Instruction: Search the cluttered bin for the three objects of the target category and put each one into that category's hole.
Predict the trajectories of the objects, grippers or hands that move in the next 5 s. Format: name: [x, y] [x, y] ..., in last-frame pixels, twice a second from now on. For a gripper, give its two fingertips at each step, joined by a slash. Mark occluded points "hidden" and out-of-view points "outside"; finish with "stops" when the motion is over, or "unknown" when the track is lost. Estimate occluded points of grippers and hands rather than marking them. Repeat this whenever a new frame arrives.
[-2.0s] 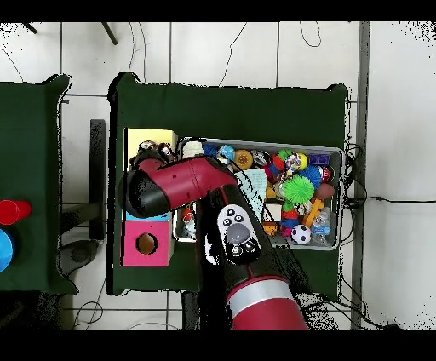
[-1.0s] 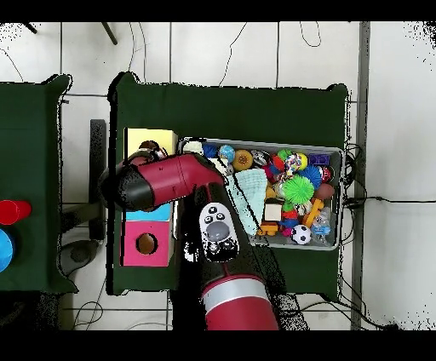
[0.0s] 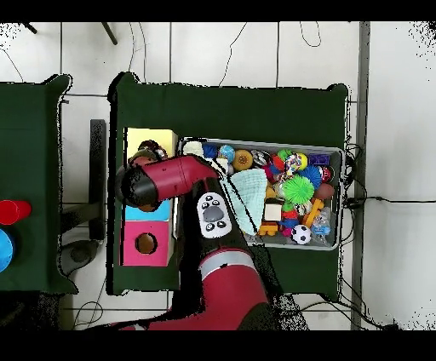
gripper: [152, 149]/[152, 149] [152, 146]/[152, 146] [152, 145]/[153, 144] [149, 147]/[158, 143] [149, 147]/[158, 143] [150, 146]/[156, 144] [159, 143]/[159, 143] [158, 147]/[158, 147] [156, 152]/[156, 152] [154, 151]/[154, 151] [150, 146]/[150, 146]

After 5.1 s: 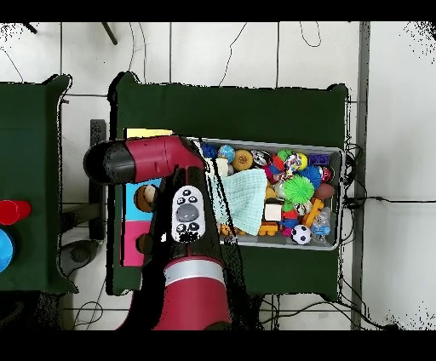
gripper: [150, 145]/[150, 145] [150, 143]/[150, 143] [151, 141]/[151, 141] [154, 136]/[154, 136] [175, 130]/[175, 130] [205, 129]/[205, 129] [220, 138]/[220, 138] [217, 151]/[217, 151] [225, 153]/[225, 153] [245, 153]/[245, 153] [256, 144]/[256, 144]

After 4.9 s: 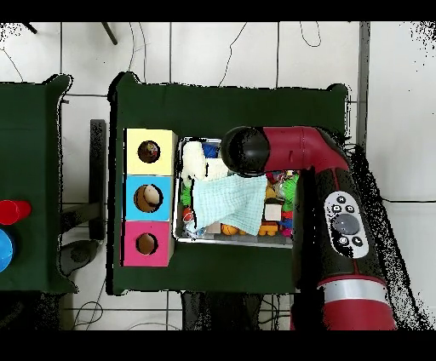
gripper: [255, 145]/[255, 145] [261, 131]/[261, 131] [270, 124]/[270, 124] [280, 120]/[280, 120] [288, 131]/[288, 131] [288, 134]/[288, 134] [288, 138]/[288, 138] [291, 147]/[291, 147] [301, 157]/[301, 157] [305, 163]/[306, 163] [299, 167]/[311, 161]

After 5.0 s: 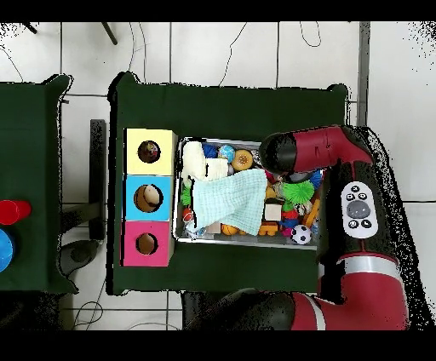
gripper: [299, 167]/[311, 161] [293, 170]/[305, 165] [282, 172]/[295, 168] [282, 164]/[295, 161] [287, 155]/[300, 150] [286, 155]/[297, 149] [289, 157]/[300, 149] [298, 161]/[309, 154] [313, 165]/[313, 165] [317, 167]/[317, 167] [313, 170]/[313, 170]

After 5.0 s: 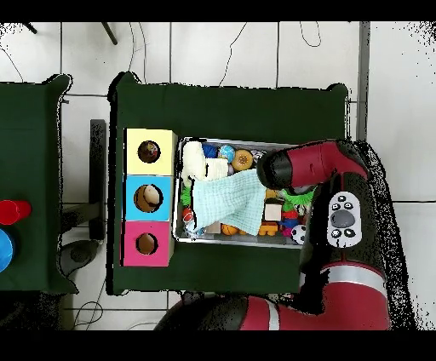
colorful polka-dot sock: hidden hidden [272, 174] [258, 174] [240, 172] [217, 165] [195, 155] [181, 144] [161, 130] [151, 130] [159, 130]
gripper: [313, 170]/[313, 170] [307, 173]/[307, 173] [291, 170]/[291, 170] [273, 171]/[273, 171] [253, 168]/[253, 168] [232, 164]/[232, 164] [211, 155]/[211, 155] [203, 143]/[203, 143] [184, 129]/[184, 129] [167, 133]/[167, 133] [171, 136]/[171, 136]

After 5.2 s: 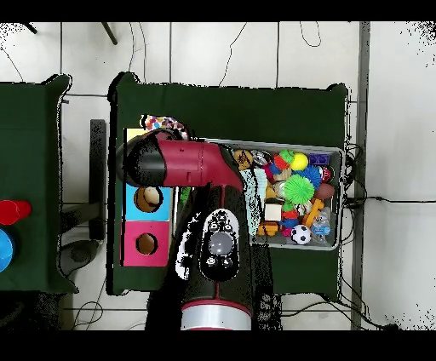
colorful polka-dot sock: [166, 129] [174, 134] [174, 139] [171, 141] [168, 142] [162, 142] [157, 142] [149, 140] [148, 141] [149, 146] [148, 148]
gripper: [177, 134]/[177, 134] [188, 139]/[188, 139] [184, 152]/[184, 152] [182, 152]/[182, 152] [181, 148]/[181, 148] [177, 151]/[177, 151] [171, 149]/[171, 149] [161, 145]/[161, 145] [158, 146]/[158, 146] [159, 150]/[159, 150] [156, 145]/[156, 145]

